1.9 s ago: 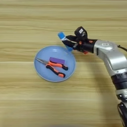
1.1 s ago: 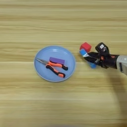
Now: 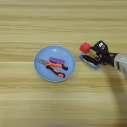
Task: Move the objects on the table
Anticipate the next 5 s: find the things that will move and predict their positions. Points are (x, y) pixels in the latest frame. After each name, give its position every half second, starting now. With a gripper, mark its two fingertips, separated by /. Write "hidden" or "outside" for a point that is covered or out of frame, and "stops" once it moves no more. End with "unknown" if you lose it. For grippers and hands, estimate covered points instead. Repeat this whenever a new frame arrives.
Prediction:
orange and black pliers: (53, 67) (53, 67) (53, 67) (53, 67) (54, 67) (54, 67) (54, 67) (55, 65) (56, 62) (57, 59) (57, 58)
purple rectangular block: (57, 61) (57, 61) (57, 61) (57, 61) (57, 61) (58, 61) (58, 60) (58, 59) (60, 56) (61, 53) (61, 53)
black robot gripper: (82, 56)/(90, 48) (65, 51)/(75, 39) (56, 61)/(65, 47) (53, 65)/(61, 51) (55, 66)/(60, 52) (57, 69)/(61, 56) (58, 68)/(61, 58) (58, 65)/(61, 57) (59, 63)/(62, 54) (60, 60)/(63, 52) (59, 59)/(63, 49)

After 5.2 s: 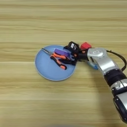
round blue plate: (56, 63) (56, 63) (56, 63) (56, 63) (56, 64) (58, 68) (62, 73) (64, 77) (66, 80) stops
orange and black pliers: (57, 58) (57, 58) (57, 58) (57, 58) (57, 59) (59, 62) (61, 67) (63, 71) (64, 73) stops
purple rectangular block: (62, 53) (62, 53) (62, 53) (62, 53) (62, 54) (62, 56) (64, 60) (65, 63) (67, 65) stops
black robot gripper: (58, 60)/(63, 48) (55, 53)/(62, 38) (53, 63)/(57, 45) (53, 73)/(55, 54) (54, 77)/(54, 57) (57, 81)/(54, 60) (63, 88)/(55, 68) (68, 93)/(57, 72) (70, 92)/(60, 70) (66, 64)/(65, 43) (69, 54)/(73, 38)

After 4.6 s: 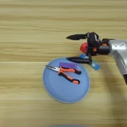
red cube: (86, 48) (86, 48) (86, 48) (86, 48) (86, 48) (84, 42) (76, 43) (67, 61) (64, 79) (64, 85) (63, 85)
black robot gripper: (66, 58)/(66, 38) (70, 53)/(75, 38) (75, 48)/(85, 37) (77, 47)/(86, 39) (80, 48)/(87, 42) (80, 42)/(85, 36) (71, 45)/(75, 37) (63, 65)/(64, 54) (61, 85)/(59, 72) (61, 84)/(59, 70) (62, 74)/(60, 57)

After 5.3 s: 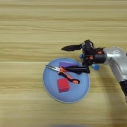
blue glue stick: (89, 62) (89, 62) (89, 62) (89, 62) (91, 60) (91, 60) (90, 60) (83, 58) (80, 62) (77, 68) (75, 75)
black robot gripper: (63, 68)/(61, 49) (77, 53)/(81, 38) (85, 56)/(91, 44) (86, 65)/(93, 54) (87, 63)/(92, 54) (87, 62)/(90, 56) (85, 62)/(89, 57) (78, 60)/(81, 54) (74, 63)/(77, 55) (72, 66)/(75, 57) (70, 70)/(72, 60)

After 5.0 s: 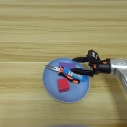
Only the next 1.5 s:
black robot gripper: (70, 70)/(72, 60) (76, 27)/(86, 18) (105, 5)/(126, 6) (99, 12)/(124, 9)

